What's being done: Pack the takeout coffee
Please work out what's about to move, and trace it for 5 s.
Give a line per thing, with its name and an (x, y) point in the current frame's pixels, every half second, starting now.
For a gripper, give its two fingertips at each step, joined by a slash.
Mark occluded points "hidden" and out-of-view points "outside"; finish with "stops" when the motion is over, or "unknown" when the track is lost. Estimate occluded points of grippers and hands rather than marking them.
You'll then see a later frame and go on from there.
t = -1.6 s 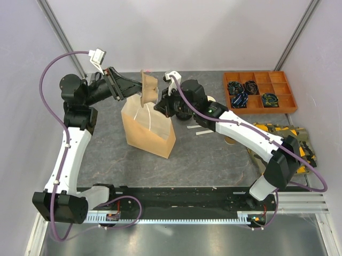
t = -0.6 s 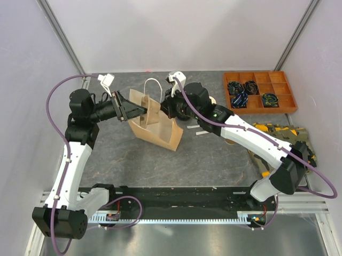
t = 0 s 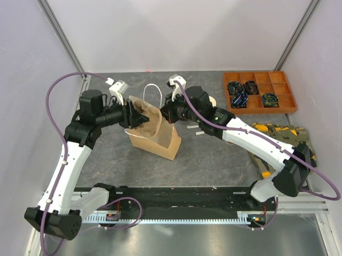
brown paper bag: (153, 129) (153, 135) (152, 142) (152, 143) (152, 144) (153, 145) (155, 142) (158, 139) (159, 139) stops
cardboard cup carrier: (147, 119) (150, 127) (153, 136) (154, 138) (155, 141) (155, 144) (155, 144) (157, 143) (157, 143) (158, 143) (159, 143)
robot's left gripper: (143, 116)/(148, 118) (141, 123)/(148, 127) (146, 128)/(152, 132) (148, 130)/(154, 134) (148, 132)/(154, 136) (147, 135)/(153, 140) (147, 133)/(154, 136) (151, 135)/(157, 137) (151, 137)/(158, 141) (150, 141)/(156, 145) (151, 142)/(156, 147)
robot's right gripper: (158, 112)/(158, 112) (159, 116)/(159, 116) (160, 118)/(160, 118) (164, 119)/(164, 119) (161, 123)/(161, 123) (161, 124)/(161, 124) (161, 123)/(161, 123) (161, 124)/(161, 124) (161, 123)/(161, 123) (160, 126)/(160, 126) (163, 123)/(163, 123)

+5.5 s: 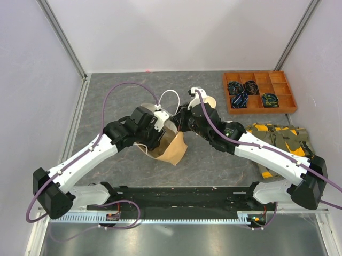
cardboard cup carrier: (161, 142) (161, 143) (161, 144) hidden hidden hidden hidden hidden hidden (162, 151) (162, 152)
robot's left gripper: (153, 140)/(158, 145) (154, 141)/(160, 146) (156, 143)/(161, 148) (156, 145)/(160, 150) (156, 145)/(160, 150) (157, 146)/(161, 151) (158, 146)/(162, 151) (158, 146)/(163, 152) (150, 144)/(162, 157) (151, 141)/(163, 154) (154, 135)/(167, 148)
robot's right gripper: (173, 117)/(173, 117) (177, 116)/(177, 116) (182, 115)/(182, 115) (183, 115)/(183, 115) (183, 116)/(183, 116) (184, 117)/(184, 117) (185, 117)/(185, 117) (185, 117)/(185, 117) (182, 119)/(182, 119) (180, 121)/(180, 121) (178, 122)/(178, 122)

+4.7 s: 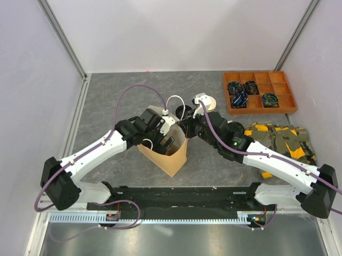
brown paper bag: (163, 142) (162, 143) (163, 142) (161, 151) (170, 160) (175, 163) (169, 156) (166, 148) (166, 147) (166, 146) (167, 151)
cardboard cup carrier: (162, 151) (162, 152) (163, 151) (163, 160) (169, 161) (169, 161) (168, 158) (167, 152) (167, 152) (167, 152) (167, 155)
robot's left gripper: (152, 140)/(164, 153) (154, 132)/(167, 145) (157, 119)/(171, 132) (132, 90)/(151, 100) (121, 103)/(139, 110) (137, 113)/(150, 125) (138, 116)/(149, 127) (135, 115)/(146, 125) (140, 112)/(148, 122) (149, 114)/(151, 120) (148, 124)/(148, 124)
robot's right gripper: (179, 121)/(179, 121) (178, 122)/(178, 122) (179, 123)/(179, 123) (174, 134)/(174, 134) (173, 142)/(173, 142) (175, 147)/(175, 147) (171, 142)/(170, 138) (167, 133)/(167, 119) (167, 125)/(169, 109) (175, 126)/(180, 110) (184, 124)/(186, 118)

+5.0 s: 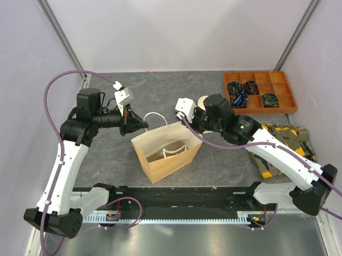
brown paper bag: (167, 151) (165, 153) (161, 150) (160, 150) (159, 150) (158, 149) (157, 148) (156, 146) (154, 146) (153, 145) (153, 143)
cardboard cup carrier: (167, 155) (165, 154) (162, 148) (162, 149) (161, 150) (161, 149) (161, 148) (160, 145) (158, 147) stops
robot's left gripper: (148, 125)/(148, 125) (149, 133)/(149, 133) (145, 130)/(148, 136) (140, 117)/(149, 125) (148, 120)/(148, 124) (153, 122)/(154, 123) (146, 120)/(151, 123) (145, 127)/(150, 129) (147, 127)/(147, 127) (145, 126)/(145, 126) (144, 125)/(144, 125)
robot's right gripper: (184, 123)/(186, 118) (169, 119)/(169, 118) (163, 117)/(163, 117) (162, 118)/(162, 118) (163, 117)/(163, 117) (163, 117)/(163, 117) (163, 116)/(163, 116) (163, 114)/(163, 114) (160, 118)/(162, 108) (160, 116)/(160, 108) (175, 135)/(174, 132)

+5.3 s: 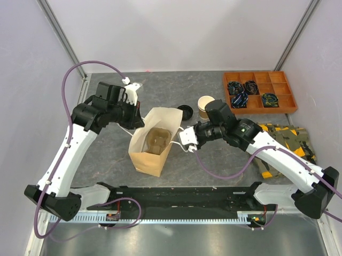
brown paper bag: (155, 141) (161, 138) (163, 143) (162, 145) (159, 143) (157, 141) (153, 138) (148, 134) (152, 132) (145, 128) (144, 131)
cardboard cup carrier: (157, 144) (155, 139) (163, 145) (166, 147) (163, 145) (159, 143) (156, 141) (150, 137) (152, 134) (140, 129) (141, 133)
robot's left gripper: (144, 124)/(144, 124) (153, 132)/(153, 132) (156, 131)/(156, 131) (153, 129)/(153, 129) (149, 121)/(149, 121) (151, 126)/(151, 126) (143, 118)/(143, 118) (143, 120)/(143, 120) (144, 114)/(144, 114) (137, 108)/(137, 108) (144, 114)/(144, 114)
robot's right gripper: (179, 138)/(179, 138) (186, 146)/(186, 145) (182, 142)/(178, 125) (176, 124)/(177, 103) (181, 115)/(189, 94) (212, 119)/(224, 105) (223, 128)/(235, 115) (223, 131)/(236, 117) (226, 131)/(238, 118) (228, 133)/(240, 120) (232, 134)/(244, 123)

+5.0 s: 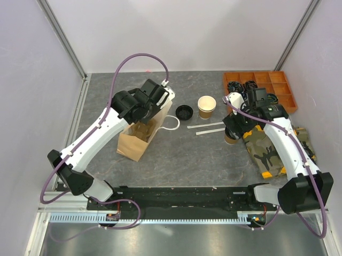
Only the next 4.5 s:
brown paper bag: (144, 131) (151, 131) stops
cardboard cup carrier: (141, 133) (145, 132) (146, 132) (146, 132) (146, 132) (147, 132) stops
coffee cup with black lid: (233, 133) (233, 133) (233, 133) (233, 133) (233, 132) (233, 132) (231, 125) (217, 105) (197, 106) (182, 109)
robot's left gripper: (144, 114)/(144, 114) (153, 115)/(153, 115) (156, 115)/(156, 115) (157, 116)/(157, 116) (157, 116)/(157, 116) (158, 116)/(158, 116) (158, 116)/(158, 116) (159, 117)/(159, 117) (161, 115)/(161, 115) (161, 114)/(161, 114)
robot's right gripper: (232, 134)/(245, 123) (237, 135)/(250, 124) (232, 134)/(244, 124) (231, 133)/(243, 124) (230, 133)/(241, 124) (231, 133)/(241, 124) (230, 127)/(242, 118) (221, 106)/(231, 97) (204, 110)/(212, 98) (188, 114)/(194, 101)

